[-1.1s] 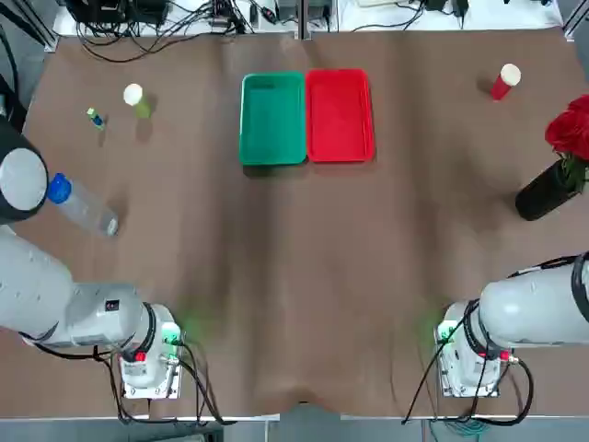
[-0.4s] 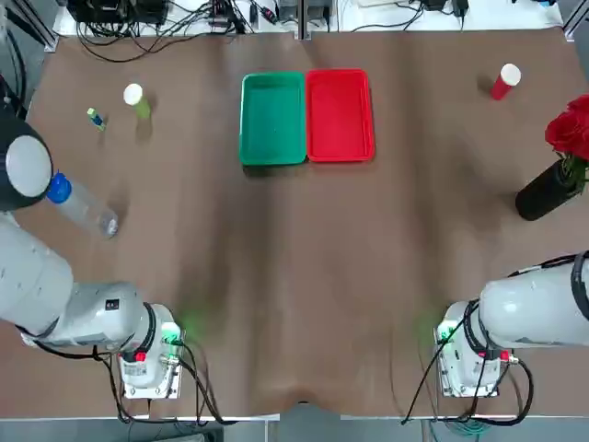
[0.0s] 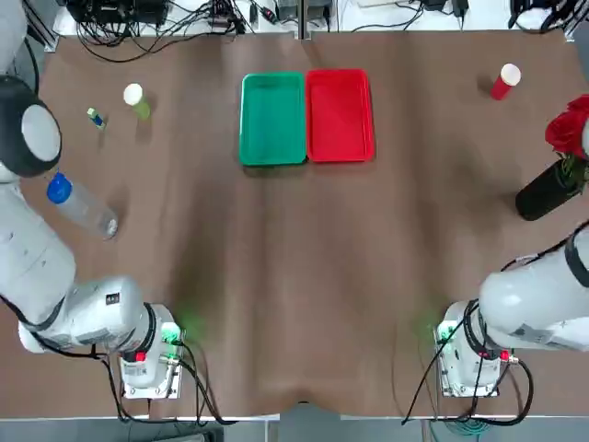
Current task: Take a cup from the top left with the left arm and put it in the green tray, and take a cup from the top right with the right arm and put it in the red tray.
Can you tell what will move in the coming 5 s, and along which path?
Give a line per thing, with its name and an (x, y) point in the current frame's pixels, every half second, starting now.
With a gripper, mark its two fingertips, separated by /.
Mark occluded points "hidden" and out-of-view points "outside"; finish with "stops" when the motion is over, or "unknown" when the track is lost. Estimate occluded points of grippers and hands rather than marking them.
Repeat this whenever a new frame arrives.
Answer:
green paper cup: (137, 100) (137, 100) (137, 100) (137, 101) (137, 101) (169, 95) (201, 88) (244, 100) (258, 109) stops
red paper cup: (505, 81) (505, 81) (505, 81) (505, 84) (505, 87) (480, 77) (454, 68) (414, 69) (372, 80) (352, 95) (345, 108)
left gripper: outside (113, 65)/(139, 62) (124, 88)/(144, 87) (132, 93)/(144, 91) (139, 97)/(144, 95) (171, 88)/(177, 86) (203, 78)/(209, 76) (247, 92)/(252, 91) (260, 103)/(265, 102) (259, 98)/(269, 94) (255, 86)/(273, 77)
right gripper: (510, 27)/(541, 31) (496, 58)/(522, 63) (493, 75)/(516, 76) (493, 80)/(507, 81) (493, 85)/(498, 87) (470, 70)/(474, 72) (446, 56)/(450, 57) (406, 53)/(411, 55) (364, 65)/(369, 67) (345, 81)/(349, 83) (337, 96)/(342, 98)

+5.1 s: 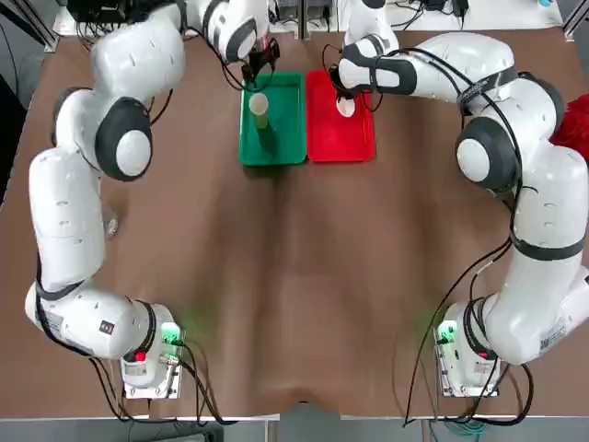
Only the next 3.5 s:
right gripper: (336, 99)/(341, 100) (333, 92)/(344, 99) (330, 85)/(347, 99) (364, 58)/(381, 67) (448, 24)/(463, 28) outside outside outside

